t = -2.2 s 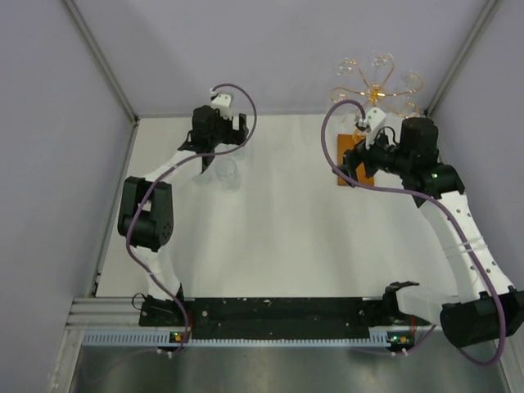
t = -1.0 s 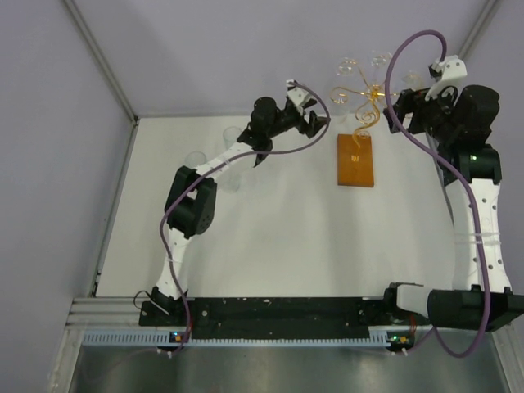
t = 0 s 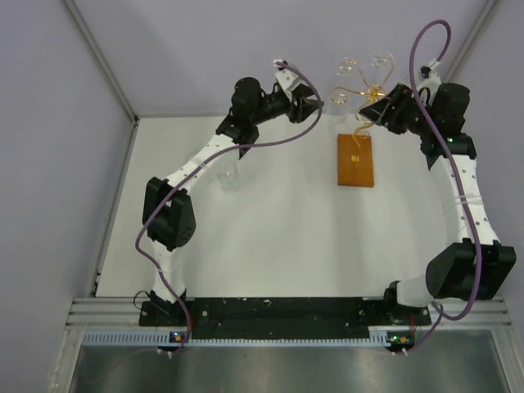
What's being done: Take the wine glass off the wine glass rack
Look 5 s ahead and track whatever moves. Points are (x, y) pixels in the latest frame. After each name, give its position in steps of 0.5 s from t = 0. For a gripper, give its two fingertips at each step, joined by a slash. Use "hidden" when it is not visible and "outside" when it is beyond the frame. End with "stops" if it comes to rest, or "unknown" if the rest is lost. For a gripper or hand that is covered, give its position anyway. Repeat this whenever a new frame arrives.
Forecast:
gold wire glass rack with wooden base: (365, 128) (362, 130) (363, 131) (364, 135) (364, 138) stops
clear wine glass: (343, 88) (342, 90) (341, 93) (341, 99) (339, 103) (333, 105) stops
clear wine glass: (402, 97) (401, 101) (402, 101) (404, 104) (402, 106) (396, 106) stops
robot's left gripper: (317, 93)/(324, 103) (329, 103)/(335, 114) (317, 122)/(325, 137) (308, 107)/(322, 127) (316, 97)/(328, 115) (326, 93)/(335, 107) (332, 98)/(336, 104) (334, 97)/(338, 102) stops
robot's right gripper: (361, 111)/(372, 116) (360, 114)/(360, 114) (367, 116)/(367, 116) (368, 125)/(368, 126) (368, 127)/(376, 133) (368, 136)/(380, 139) (371, 131)/(387, 132) stops

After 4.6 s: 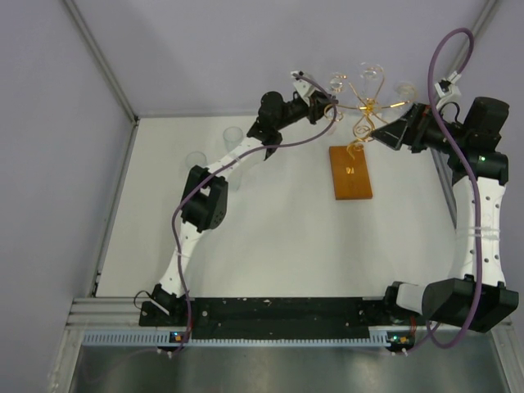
clear wine glass: (333, 105) (332, 102) (333, 98) (337, 101) (336, 109) (327, 115) (303, 136) (265, 178) (228, 223) (219, 241) (221, 235)
robot's left gripper: (335, 98)/(337, 101) (333, 95)/(336, 98) (334, 87)/(336, 89) (341, 93)/(343, 95) (343, 99)/(345, 102) (330, 104)/(332, 107) (308, 127)/(310, 130) (273, 163)/(276, 165) (226, 205)/(228, 205) (215, 225)/(217, 223) (214, 222)/(215, 219)
robot's right gripper: (372, 132)/(389, 133) (372, 132)/(388, 133) (372, 132)/(388, 133) (372, 131)/(389, 132) (372, 131)/(389, 131) (373, 130)/(390, 129) (376, 133)/(398, 127) (362, 165)/(392, 138) (304, 212)/(309, 176) (261, 237)/(253, 208) (245, 249)/(233, 224)

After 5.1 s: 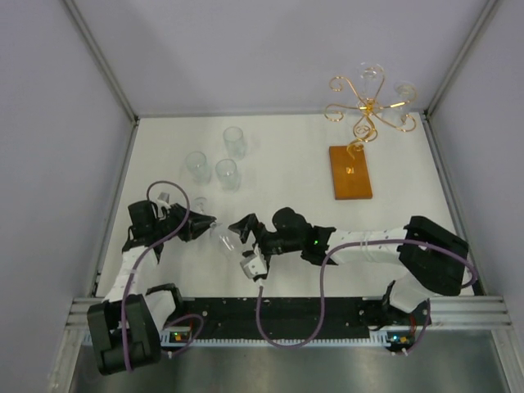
clear wine glass: (221, 233) (218, 235) (216, 233) (241, 209) (257, 159) (249, 157) (249, 151) stops
robot's left gripper: (215, 221)/(215, 218) (215, 222)/(215, 219) (215, 234)/(216, 213) (198, 222)/(200, 199) (190, 218)/(193, 195) (180, 218)/(182, 194) (175, 216)/(178, 192) (175, 215)/(177, 191) (170, 193)/(178, 173) (222, 167)/(239, 183) (269, 180)/(278, 207)
robot's right gripper: (241, 253)/(228, 228) (223, 251)/(210, 229) (220, 246)/(209, 224) (234, 216)/(235, 189) (245, 152)/(258, 134) (236, 155)/(250, 142) (234, 147)/(252, 134) (231, 146)/(248, 131) (218, 129)/(235, 106) (343, 69)/(376, 47) (433, 105)/(464, 106)

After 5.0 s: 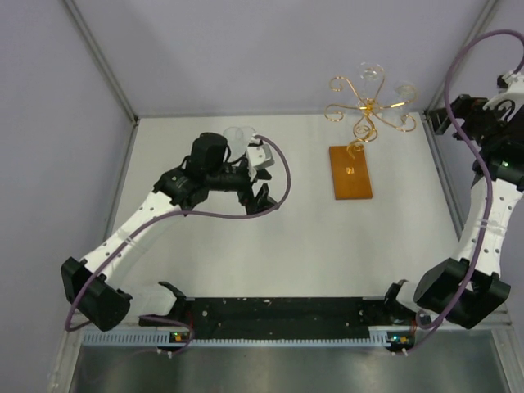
clear wine glass: (396, 106) (396, 106) (396, 106) (396, 106) (396, 106) (401, 109) (407, 111) (409, 113) (404, 115) (398, 109) (409, 106)
robot's left gripper: (271, 178)/(279, 205) (282, 155)/(290, 182) (283, 139)/(292, 168) (285, 135)/(294, 163) (289, 134)/(298, 163) (289, 133)/(298, 162) (291, 132)/(300, 162) (292, 133)/(301, 162) stops
robot's right gripper: (430, 110)/(460, 111) (414, 122)/(432, 116) (402, 110)/(414, 98) (388, 122)/(398, 108) (387, 114)/(394, 102) (391, 114)/(402, 102) (396, 114)/(410, 102) (401, 115)/(416, 105) (392, 119)/(406, 106) (385, 112)/(399, 100) (398, 103)/(414, 96)

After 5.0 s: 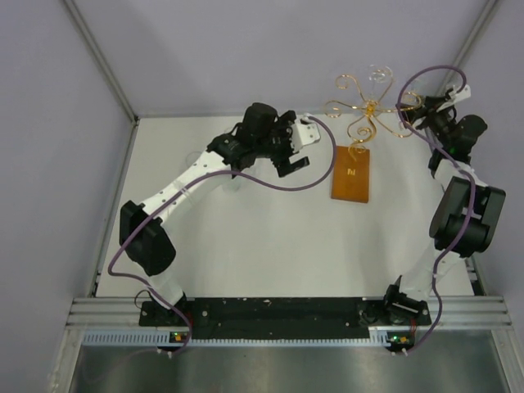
clear wine glass: (410, 106) (422, 123) (409, 168) (383, 202) (371, 211) (371, 209) (356, 211) (286, 216) (214, 217) (188, 202) (179, 177)
robot's left gripper: (293, 136)/(302, 166) (288, 149)/(297, 178) (274, 167)/(283, 196) (326, 207)/(329, 231) (358, 197)/(362, 217) (361, 201)/(363, 209) (360, 205)/(360, 206) (292, 208)/(292, 209) (202, 222)/(203, 222) (169, 193)/(170, 193) (167, 175)/(167, 175)
robot's right gripper: (399, 103)/(416, 96) (413, 124)/(431, 126) (400, 170)/(415, 180) (370, 203)/(375, 219) (366, 201)/(365, 218) (365, 199)/(363, 216) (365, 198)/(362, 224) (374, 196)/(381, 219) (386, 198)/(406, 215) (387, 196)/(406, 212) (389, 193)/(409, 209)

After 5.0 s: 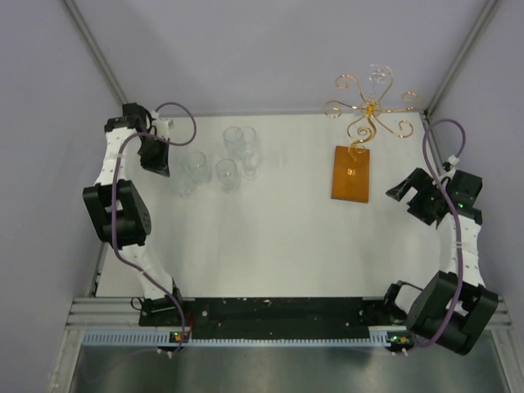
robot's left gripper: (167, 175)/(168, 175) (163, 173)/(164, 173) (156, 170)/(167, 170) (155, 160)/(171, 161) (249, 136)/(261, 147) (312, 125)/(322, 139) (315, 106)/(328, 122) (305, 108)/(321, 125) (285, 118)/(302, 136) (266, 119)/(286, 137) (256, 120)/(275, 139)
robot's right gripper: (389, 193)/(408, 209) (388, 193)/(408, 209) (389, 182)/(410, 195) (406, 161)/(432, 171) (423, 128)/(450, 136) (410, 127)/(438, 128) (393, 137)/(422, 133) (371, 153)/(397, 149) (354, 159)/(377, 152) (339, 166)/(359, 157) (351, 184)/(375, 175)

